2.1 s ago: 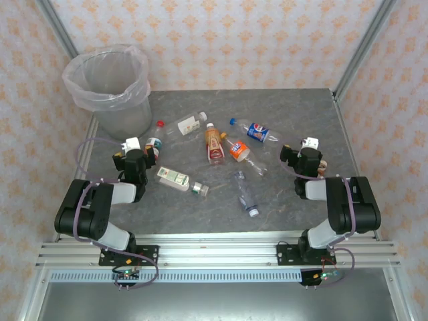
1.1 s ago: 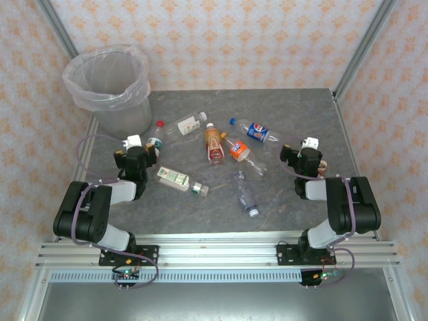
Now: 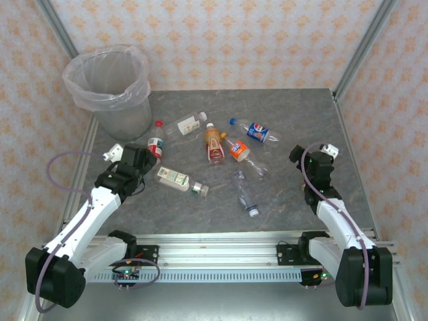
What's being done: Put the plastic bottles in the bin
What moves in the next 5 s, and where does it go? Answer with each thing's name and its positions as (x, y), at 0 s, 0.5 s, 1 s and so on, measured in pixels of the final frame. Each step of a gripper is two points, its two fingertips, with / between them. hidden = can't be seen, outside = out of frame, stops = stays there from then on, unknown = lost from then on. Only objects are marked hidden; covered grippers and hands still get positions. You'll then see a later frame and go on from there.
clear bottle with green and white label: (180, 181) (180, 181) (180, 181) (180, 181) (177, 172) (167, 150) (157, 127) (136, 89) (111, 65) hidden hidden
robot's left gripper: (127, 173)/(146, 156) (153, 184)/(167, 164) (167, 185)/(179, 164) (171, 186)/(179, 171) (173, 180)/(180, 171) (172, 161)/(182, 154) (153, 127)/(164, 121) (123, 76)/(137, 70) (90, 45)/(103, 38) (88, 60)/(97, 50) (102, 77)/(111, 68)
robot's right gripper: (301, 148)/(321, 161) (303, 147)/(323, 160) (300, 147)/(320, 160) (301, 142)/(320, 155) (298, 139)/(317, 151) (295, 127)/(312, 139) (266, 125)/(283, 129) (266, 125)/(282, 129) (272, 130)/(289, 134) (274, 132)/(291, 137) (273, 133)/(291, 140)

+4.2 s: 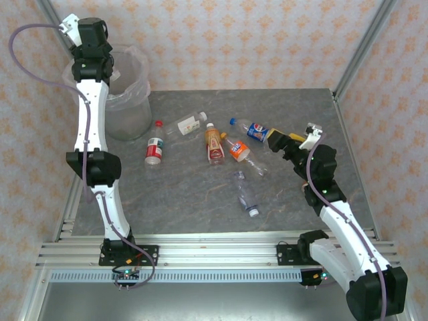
robot's left gripper: (78, 47)/(89, 38) (94, 67)/(103, 58) (105, 82)/(115, 72) (106, 85)/(120, 71) (104, 70)/(121, 51) (124, 67)/(145, 51) (134, 99)/(155, 84) (139, 112)/(158, 96) (153, 120)/(171, 105) (160, 128)/(179, 116) (164, 135)/(182, 123)
robot's right gripper: (273, 130)/(290, 135) (274, 133)/(292, 138) (273, 134)/(291, 140) (270, 139)/(289, 146) (273, 143)/(292, 151) (260, 164)/(280, 171) (244, 186)/(265, 187) (241, 198)/(260, 196) (242, 202)/(258, 199) (245, 202)/(258, 199) (241, 196)/(253, 193)

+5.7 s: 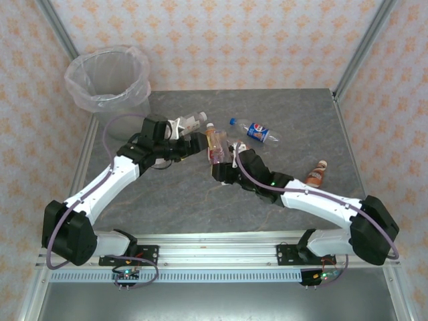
bluish clear bottle with white cap: (221, 156) (212, 156) (208, 154) (208, 154) (207, 146) (196, 132) (170, 107) (145, 83) (112, 64) hidden hidden
robot's left gripper: (194, 151)/(209, 143) (202, 145)/(216, 139) (207, 144)/(218, 141) (208, 144)/(218, 141) (207, 138)/(216, 134) (192, 123)/(204, 120) (161, 96)/(177, 94) (128, 70)/(144, 65) (87, 48)/(102, 41) (90, 65)/(105, 60) (91, 82)/(105, 78)
robot's right gripper: (214, 167)/(225, 165) (204, 167)/(213, 165) (200, 166)/(210, 163) (200, 165)/(210, 163) (204, 164)/(222, 160) (225, 158)/(246, 160) (239, 161)/(258, 169) stops

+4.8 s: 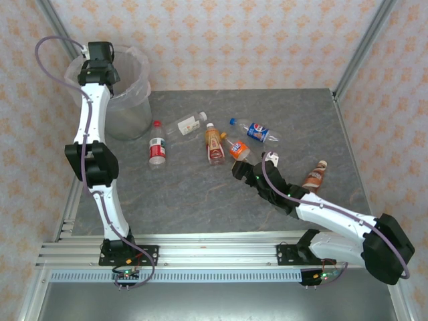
robot's left gripper: (91, 78)/(105, 73) (90, 85)/(105, 80) (91, 91)/(108, 86) (94, 83)/(115, 75) (98, 66)/(125, 55) (142, 109)/(169, 103) (146, 137)/(171, 134) (140, 152)/(163, 149) (148, 157)/(169, 153) (151, 153)/(170, 150) (153, 153)/(167, 151)
robot's right gripper: (238, 164)/(258, 171) (240, 163)/(261, 171) (243, 163)/(263, 171) (242, 163)/(262, 170) (241, 161)/(261, 168) (241, 157)/(262, 163) stops

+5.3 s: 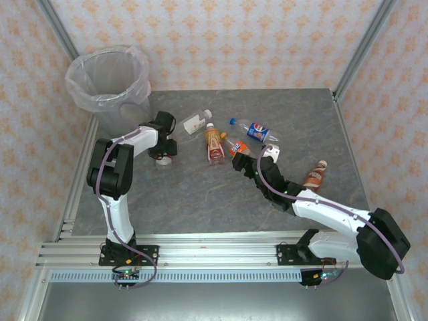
water bottle with red cap: (164, 145) (164, 146) (161, 140) (160, 132) (164, 122) (160, 108) (144, 87) (123, 64) (108, 51) (107, 53) (110, 60)
robot's left gripper: (158, 153)/(171, 152) (159, 153)/(170, 152) (155, 148)/(167, 147) (154, 140)/(166, 138) (163, 130)/(175, 128) (160, 115)/(172, 114) (142, 95)/(155, 92) (121, 74)/(134, 69) (105, 58)/(117, 51) (104, 64)/(114, 56) (109, 71)/(118, 62)
robot's right gripper: (239, 154)/(260, 160) (238, 155)/(259, 162) (236, 156)/(256, 161) (234, 157)/(254, 162) (223, 155)/(243, 157) (218, 152)/(236, 151) (218, 153)/(237, 149) (218, 153)/(237, 149) (223, 151)/(243, 148) (230, 153)/(250, 150) (230, 154)/(251, 151)

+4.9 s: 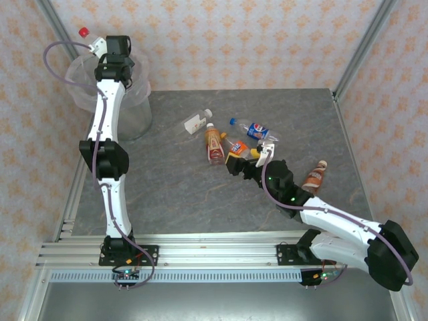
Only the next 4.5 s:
water bottle with red cap: (109, 59) (112, 65) hidden hidden (121, 95) stops
robot's left gripper: (108, 69)/(117, 60) (109, 76)/(121, 62) (112, 77)/(127, 62) (111, 71)/(130, 54) (153, 101)/(175, 89) (144, 129)/(164, 115) (141, 132)/(162, 119) (138, 132)/(159, 119) (139, 132)/(160, 119) (142, 134)/(163, 121)
robot's right gripper: (230, 154)/(251, 150) (230, 155)/(251, 152) (233, 154)/(254, 152) (245, 151)/(268, 153) (249, 164)/(272, 162) (245, 171)/(266, 163) (245, 169)/(260, 160) (245, 172)/(259, 164) stops

